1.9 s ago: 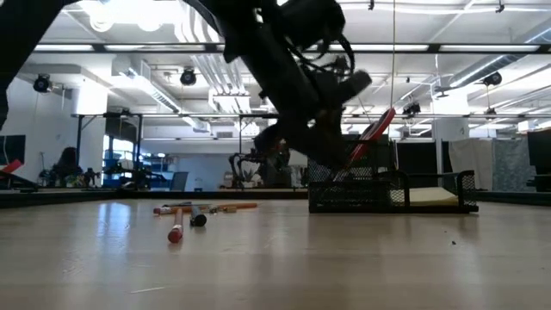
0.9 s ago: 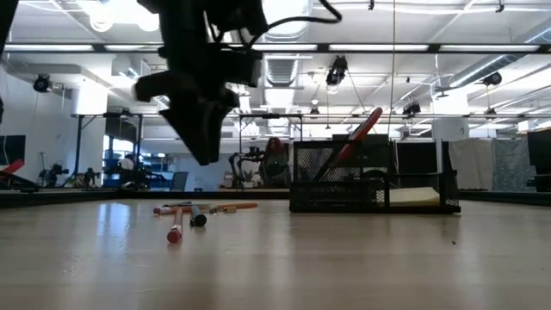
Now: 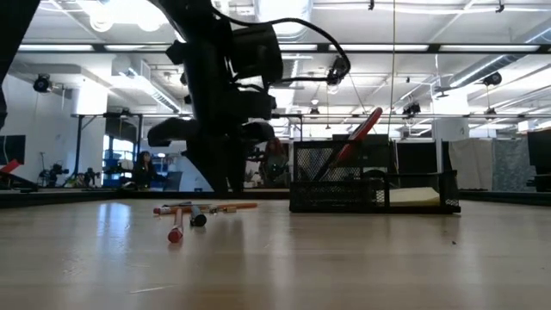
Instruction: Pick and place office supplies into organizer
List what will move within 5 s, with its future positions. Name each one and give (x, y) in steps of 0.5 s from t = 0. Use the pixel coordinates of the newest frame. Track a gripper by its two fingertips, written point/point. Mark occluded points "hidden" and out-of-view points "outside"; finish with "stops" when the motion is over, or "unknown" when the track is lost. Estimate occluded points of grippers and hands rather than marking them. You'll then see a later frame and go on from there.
robot's left gripper: (238, 196)/(226, 199) (238, 210)/(226, 213) (229, 213)/(223, 215) (243, 184)/(236, 186) (226, 189)/(217, 192) (215, 205)/(210, 206) (203, 226)/(201, 226) (204, 207)/(203, 208) (225, 185)/(212, 189) (237, 187)/(217, 194) (231, 205)/(211, 210)

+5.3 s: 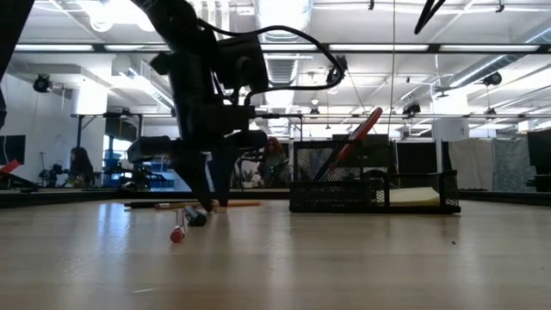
small tan eraser: (220, 209) (224, 209) (223, 210) (220, 210) (286, 147) hidden hidden hidden hidden hidden hidden
robot's left gripper: (223, 209)/(213, 212) (227, 209)/(219, 211) (231, 208)/(216, 211) (226, 212)/(218, 214) (265, 168)/(262, 169) (329, 164)/(328, 166) (304, 153)/(304, 156) (207, 163)/(215, 161) (180, 201)/(185, 199) (191, 210)/(196, 208) (202, 209)/(207, 209)

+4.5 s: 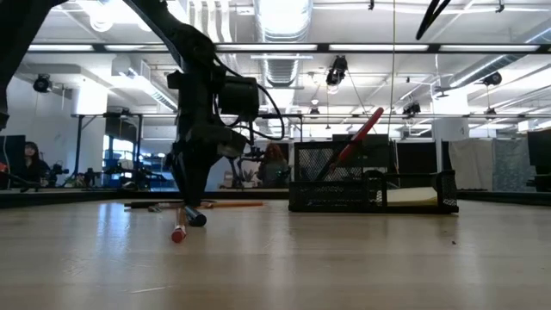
small dark binder clip: (208, 206) (209, 206) (211, 205) (229, 190) (256, 166) (283, 142) hidden hidden hidden hidden hidden
robot's left gripper: (191, 210)/(196, 208) (202, 209)/(207, 209) (215, 204)/(222, 204) (210, 212)/(218, 213) (216, 210)/(219, 210) (241, 177)/(244, 177) (320, 164)/(323, 163) (313, 181)/(320, 181) (225, 145)/(229, 142) (149, 164)/(166, 168) (146, 183)/(173, 177)

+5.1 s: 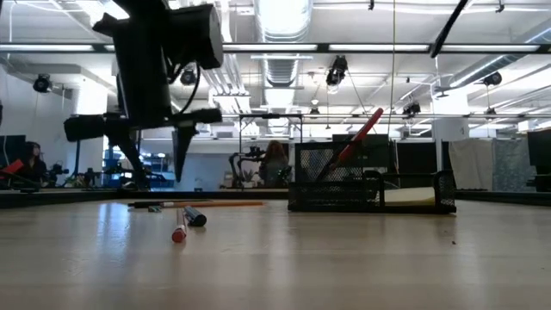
black mesh desk organizer: (369, 181) (369, 181) (369, 181) (369, 181) (369, 181) (371, 181) (377, 181) (382, 181) stops
robot's left gripper: (149, 188)/(177, 182) (142, 207)/(171, 203) (143, 209)/(164, 206) (149, 213)/(161, 212) (149, 213)/(161, 212) (177, 197)/(183, 196) (302, 159)/(306, 156) (311, 170)/(317, 167) (304, 159)/(324, 148) (171, 147)/(181, 149) (168, 178)/(174, 179)

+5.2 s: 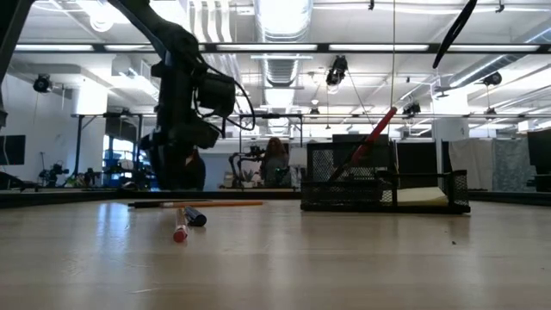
black pen: (170, 203) (169, 203) (169, 203) (174, 191) (206, 118) (262, 100) (291, 98) (303, 111) (305, 128) (316, 138) (320, 147)
robot's left gripper: (164, 190)/(170, 191) (168, 202)/(175, 203) (166, 207)/(170, 208) (174, 193)/(174, 193) (203, 115)/(202, 115) (258, 102)/(257, 103) (294, 92)/(293, 92) (307, 103)/(305, 104) (303, 122)/(301, 123) (312, 127)/(310, 128) (320, 138)/(316, 140)

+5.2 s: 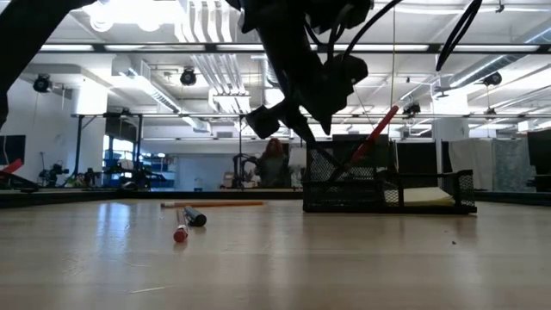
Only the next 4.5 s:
black pen: (320, 151) (320, 151) (320, 151) (320, 151) (320, 151) (324, 149) (327, 155) (330, 161) stops
robot's left gripper: (326, 133)/(316, 140) (318, 87)/(304, 102) (271, 75)/(272, 74) (293, 104)/(293, 104) (291, 136)/(291, 135) (310, 122)/(311, 121) (321, 109)/(321, 108) (214, 168)/(219, 169) (189, 190)/(197, 191) (183, 199)/(189, 201)

